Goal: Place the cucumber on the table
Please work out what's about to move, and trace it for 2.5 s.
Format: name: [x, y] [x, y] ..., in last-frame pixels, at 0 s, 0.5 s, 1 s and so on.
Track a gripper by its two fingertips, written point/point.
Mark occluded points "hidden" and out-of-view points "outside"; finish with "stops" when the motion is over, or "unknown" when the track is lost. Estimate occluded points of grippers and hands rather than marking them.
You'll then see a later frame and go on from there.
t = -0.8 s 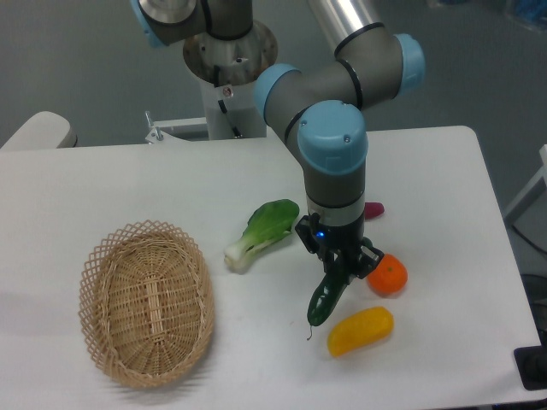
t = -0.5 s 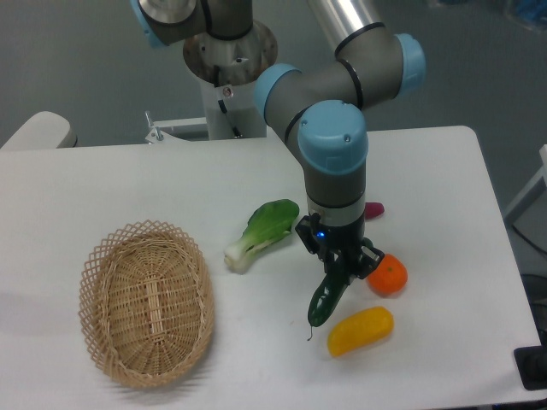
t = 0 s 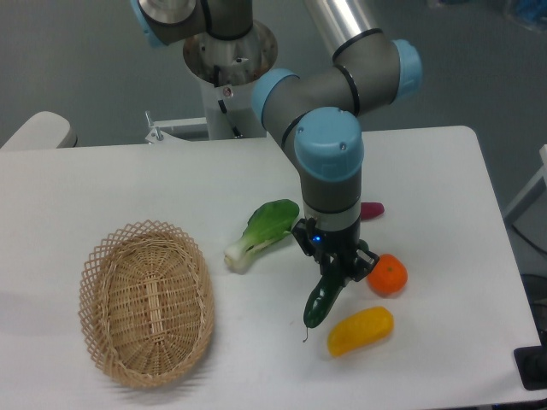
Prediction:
dark green cucumber: [330, 287] [313, 307] [285, 331] [264, 343] stops
gripper: [345, 279]/[329, 270] [326, 299]/[309, 292] [298, 328]/[279, 325] [274, 336]/[256, 332] [288, 339]/[246, 328] [305, 345]/[257, 328]

